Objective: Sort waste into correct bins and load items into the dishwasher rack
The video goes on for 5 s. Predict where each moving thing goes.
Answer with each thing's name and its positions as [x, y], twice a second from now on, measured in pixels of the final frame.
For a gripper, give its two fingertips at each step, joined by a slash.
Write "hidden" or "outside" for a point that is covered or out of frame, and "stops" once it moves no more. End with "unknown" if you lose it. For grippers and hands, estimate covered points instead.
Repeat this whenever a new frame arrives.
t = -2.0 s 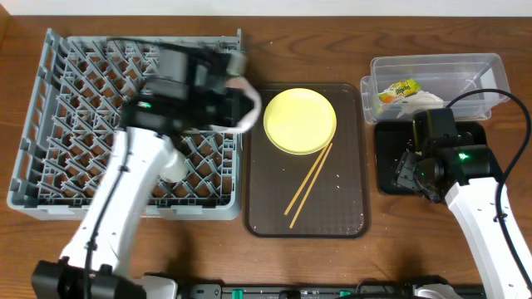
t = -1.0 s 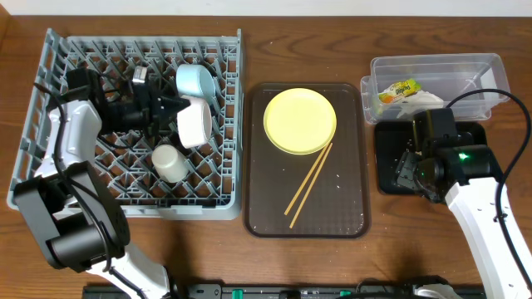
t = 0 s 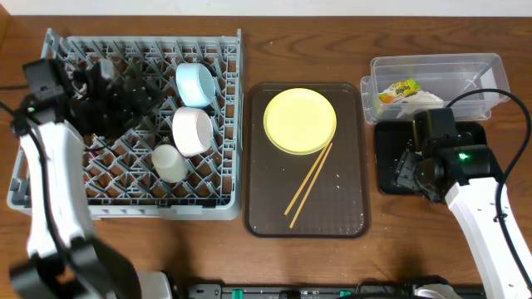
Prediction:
wooden chopstick: [307, 179] [307, 179] [307, 179] [307, 179] [307, 179] [302, 176] [299, 184] [263, 130] [242, 122] [224, 127] [223, 128]
robot's left gripper: [142, 113]/[163, 94] [220, 117]/[257, 121] [272, 156]/[303, 173] [280, 165]/[305, 181] [285, 174]/[305, 187] [295, 185]/[297, 186] [291, 190]/[292, 190] [265, 146]/[266, 147] [226, 126]/[227, 126] [218, 129]/[231, 133] [249, 128]/[264, 134]

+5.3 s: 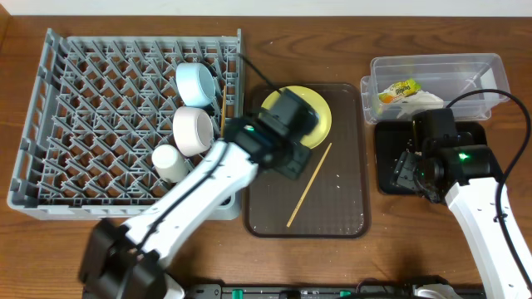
wooden chopstick: [309, 184] [309, 184] [307, 184] [291, 166] [251, 111] [225, 115] [228, 127] stops
robot's left gripper: [286, 152]/[302, 162] [303, 183]/[317, 193] [305, 187]/[306, 188] [305, 182]/[306, 182] [238, 112]/[239, 112] [217, 114]/[228, 116] [238, 108]/[262, 114] [298, 124]/[319, 141] [301, 139]/[319, 156] [312, 151]/[313, 152] [329, 138]/[329, 138]

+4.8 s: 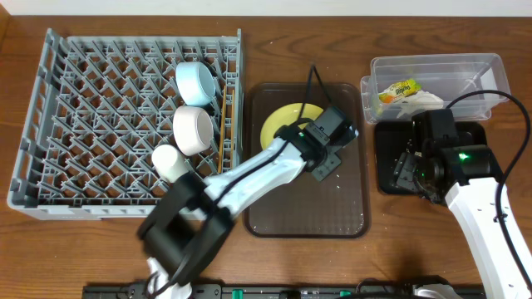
yellow plate: [297, 135] [278, 79] [228, 85] [229, 96] [230, 105] stops
robot's left gripper: [322, 156]/[323, 157] [297, 101]/[298, 101] [232, 77]/[233, 77] [221, 87]/[226, 81] [198, 92]/[217, 84] [152, 150]/[187, 139] [142, 173]/[180, 165] [136, 190]/[179, 187] stops
robot's right gripper: [403, 177]/[437, 192] [403, 177]/[437, 192] [403, 177]/[437, 192] [403, 177]/[437, 192] [386, 141]/[428, 155] [371, 139]/[413, 141] [378, 163]/[421, 169] [399, 187]/[445, 195] [398, 197]/[444, 206] [401, 196]/[447, 205] [404, 169]/[451, 172]

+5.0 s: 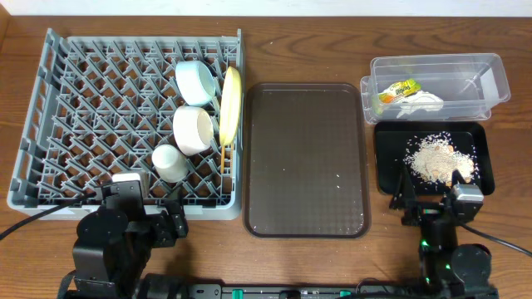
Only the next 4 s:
robot's left gripper: [136, 193]/[179, 191] [133, 194]/[183, 190] [133, 194]/[183, 191] [133, 194]/[183, 191] [131, 205]/[181, 202] [131, 181]/[178, 174] [129, 168]/[173, 160] [139, 173]/[182, 167] [140, 173]/[183, 167]
robot's right gripper: [404, 169]/[451, 172] [390, 169]/[436, 168] [385, 172]/[431, 169] stops

